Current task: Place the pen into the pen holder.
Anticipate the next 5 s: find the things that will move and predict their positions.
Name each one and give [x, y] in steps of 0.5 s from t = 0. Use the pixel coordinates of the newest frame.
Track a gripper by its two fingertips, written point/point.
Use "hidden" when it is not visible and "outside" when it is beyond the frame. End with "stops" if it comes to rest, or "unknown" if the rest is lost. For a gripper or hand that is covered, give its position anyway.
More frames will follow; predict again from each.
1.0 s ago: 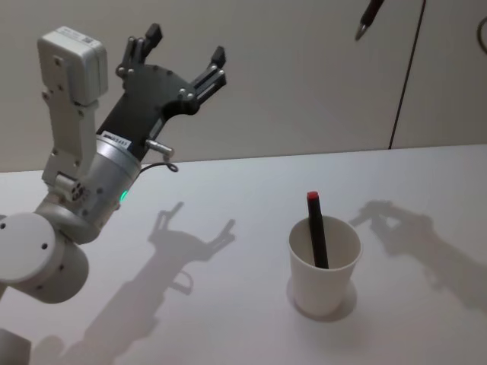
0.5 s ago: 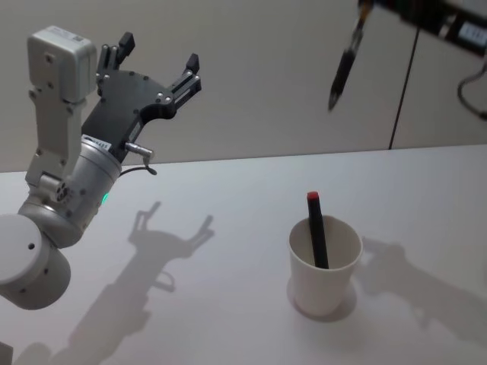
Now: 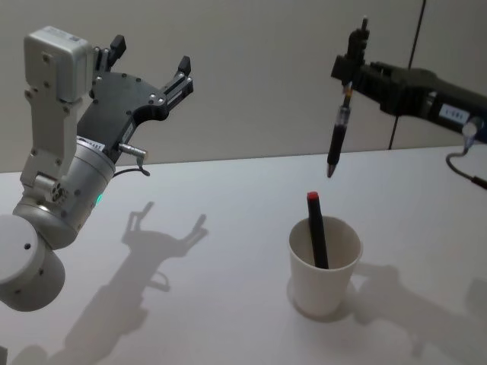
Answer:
black ballpoint pen: [347, 97] [341, 101] [337, 116] [336, 142] [337, 170] [323, 243] stops
robot's left gripper: [124, 43]/[185, 64] [122, 44]/[182, 64] [121, 44]/[182, 65] [121, 44]/[182, 65] [121, 44]/[182, 65] [121, 44]/[182, 65] [121, 44]/[182, 65] [121, 44]/[182, 65] [137, 61]/[196, 82] [197, 123]/[247, 148] [202, 128]/[251, 153]
robot's right gripper: [339, 63]/[344, 62] [334, 71]/[341, 67] [327, 86]/[334, 82] [326, 120]/[333, 115] [326, 143]/[333, 138] [314, 154]/[340, 138] [308, 153]/[352, 128] [352, 67]/[399, 53] [391, 14]/[439, 10] [389, 49]/[439, 40] [385, 92]/[437, 79]

